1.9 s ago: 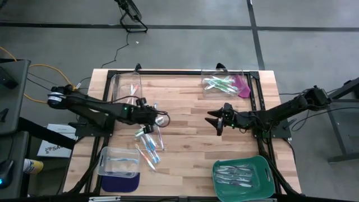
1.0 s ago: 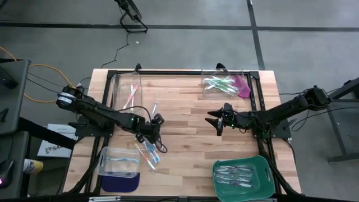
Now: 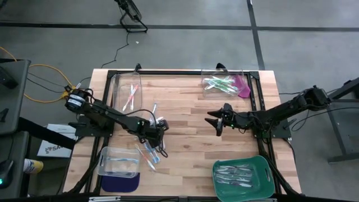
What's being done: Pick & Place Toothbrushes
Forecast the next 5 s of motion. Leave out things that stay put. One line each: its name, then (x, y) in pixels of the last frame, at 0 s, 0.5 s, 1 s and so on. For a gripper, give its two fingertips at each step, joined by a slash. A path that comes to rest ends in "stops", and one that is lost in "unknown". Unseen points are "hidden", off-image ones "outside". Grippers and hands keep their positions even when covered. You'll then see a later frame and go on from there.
purple wrapped toothbrush: (160, 137) (163, 137) (168, 135) (173, 133) (180, 128) (184, 125) (185, 123) (187, 127) (188, 128) stops
robot's left gripper: (163, 131)/(159, 133) (162, 132)/(161, 132) (167, 133)/(166, 134) (173, 128)/(173, 128) (179, 122)/(179, 122) (182, 120)/(181, 120) (183, 121)/(183, 121) (186, 125)/(186, 125) stops
robot's right gripper: (204, 119)/(207, 113) (204, 119)/(207, 113) (205, 119)/(207, 113) (204, 119)/(207, 114) (201, 123)/(203, 117) (203, 138)/(202, 130) (203, 136)/(203, 128) (201, 135)/(202, 127) (197, 136)/(199, 127) (194, 135)/(196, 126) (195, 133)/(195, 130)

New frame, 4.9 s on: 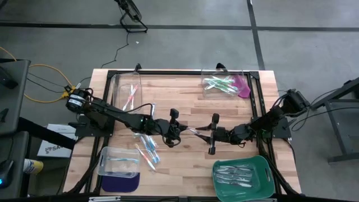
purple wrapped toothbrush: (188, 129) (189, 130) (190, 127) (193, 128) (201, 134) (218, 149) (235, 159) (245, 167) (247, 175) stops
robot's left gripper: (187, 127)/(187, 128) (187, 127)/(186, 129) (185, 123)/(184, 127) (174, 118)/(172, 125) (161, 114)/(160, 121) (160, 114)/(159, 120) (160, 115)/(159, 121) (159, 117)/(157, 123) (159, 117)/(157, 123) (158, 117)/(157, 123) (155, 116)/(154, 122)
robot's right gripper: (195, 134)/(195, 129) (195, 132)/(195, 131) (195, 129)/(195, 128) (198, 128)/(198, 128) (209, 131)/(209, 131) (222, 145)/(221, 144) (234, 155)/(234, 154) (245, 164)/(245, 163) (239, 171)/(239, 169) (236, 174)/(236, 167) (237, 178)/(240, 171)

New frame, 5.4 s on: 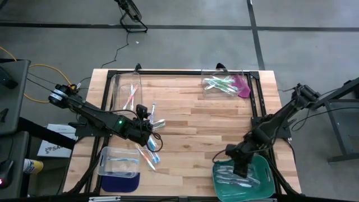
blue wrapped toothbrush: (153, 114) (153, 114) (153, 114) (153, 114) (152, 114) (151, 114) (156, 113) (172, 115) (189, 122) (190, 128) (170, 134)
robot's left gripper: (151, 114)/(150, 119) (149, 110)/(151, 117) (150, 109)/(152, 114) (151, 111)/(154, 116) (151, 112)/(153, 117) (154, 114)/(154, 114) (160, 112)/(160, 112) (173, 115)/(173, 115) (191, 126)/(191, 126) (191, 126)/(191, 126) (167, 134)/(167, 134)
robot's right gripper: (238, 175)/(239, 168) (233, 150)/(235, 144) (232, 146)/(234, 140) (231, 146)/(234, 140) (231, 146)/(234, 140) (231, 146)/(234, 140) (231, 146)/(234, 140) (227, 140)/(229, 134) (214, 140)/(215, 132) (212, 142)/(213, 135) (212, 143)/(213, 135)

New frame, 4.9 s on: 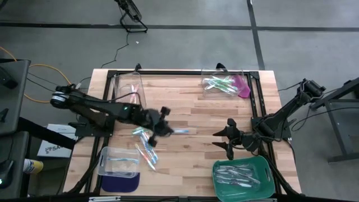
blue wrapped toothbrush: (176, 131) (149, 145) (131, 156) (126, 160) (126, 161) (126, 161) (125, 160) (124, 161) (121, 162) stops
robot's left gripper: (173, 131)/(173, 131) (147, 145)/(147, 145) (128, 157)/(128, 157) (123, 161)/(123, 161) (124, 163)/(124, 163) (125, 163)/(125, 163) (127, 162)/(126, 162) (127, 159)/(125, 164) (129, 149)/(127, 156) (138, 133)/(138, 139) (146, 136)/(144, 140)

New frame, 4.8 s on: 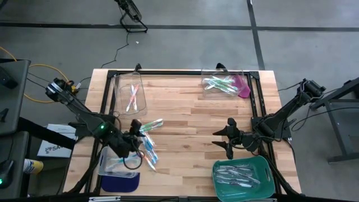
robot's left gripper: (145, 136)/(143, 141) (146, 133)/(143, 137) (147, 131)/(143, 135) (146, 131)/(142, 134) (144, 132)/(139, 134) (145, 133)/(141, 135) (147, 134)/(143, 136) stops

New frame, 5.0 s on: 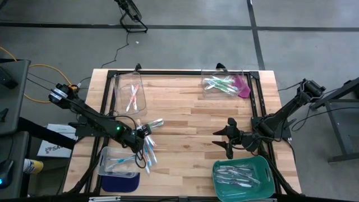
blue wrapped toothbrush: (151, 151) (148, 155) (146, 159) (138, 160) (126, 159) (125, 160) (126, 160) (125, 160) hidden hidden (123, 162)
robot's left gripper: (145, 137)/(145, 137) (145, 137)/(145, 137) (132, 148)/(132, 148) (122, 158)/(122, 158) (110, 164)/(110, 164) (107, 166)/(107, 166) (108, 164)/(108, 168) (121, 153)/(121, 160) (145, 151)/(142, 156) (152, 159)/(147, 162) (155, 159)/(150, 163)

